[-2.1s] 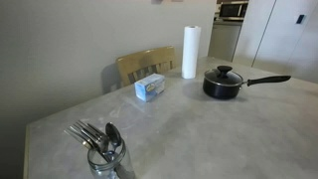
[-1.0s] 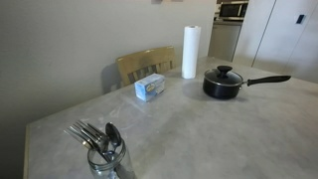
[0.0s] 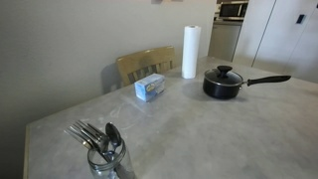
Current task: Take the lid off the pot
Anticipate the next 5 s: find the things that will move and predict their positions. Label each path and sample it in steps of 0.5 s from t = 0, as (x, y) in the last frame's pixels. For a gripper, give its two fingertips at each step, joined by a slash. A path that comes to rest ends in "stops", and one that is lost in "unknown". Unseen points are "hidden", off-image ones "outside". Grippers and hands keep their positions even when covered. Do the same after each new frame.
gripper: outside (302, 23)/outside (276, 34)/(298, 39) (274, 35)/(295, 40) (269, 39)/(290, 44) (262, 44)/(282, 49) (257, 47)/(275, 53) (237, 54)/(251, 64) (225, 60)/(237, 71) (225, 64)/(233, 74) (226, 67)/(232, 75)

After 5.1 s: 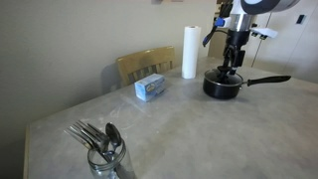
glass pot lid with black knob: (224, 76) (224, 76) (224, 76) (224, 76) (228, 73) (231, 72) (226, 93) (223, 113) (227, 126) (228, 133) (227, 134)
gripper: (225, 67)/(232, 75) (224, 66)/(231, 74) (223, 69)/(232, 77) (223, 70)/(227, 74) (226, 60)/(231, 64) (229, 63)/(236, 66) (224, 81)/(231, 87) (222, 101)/(225, 110) (227, 113)/(229, 122) (228, 122)/(228, 131) (225, 117)/(225, 131)

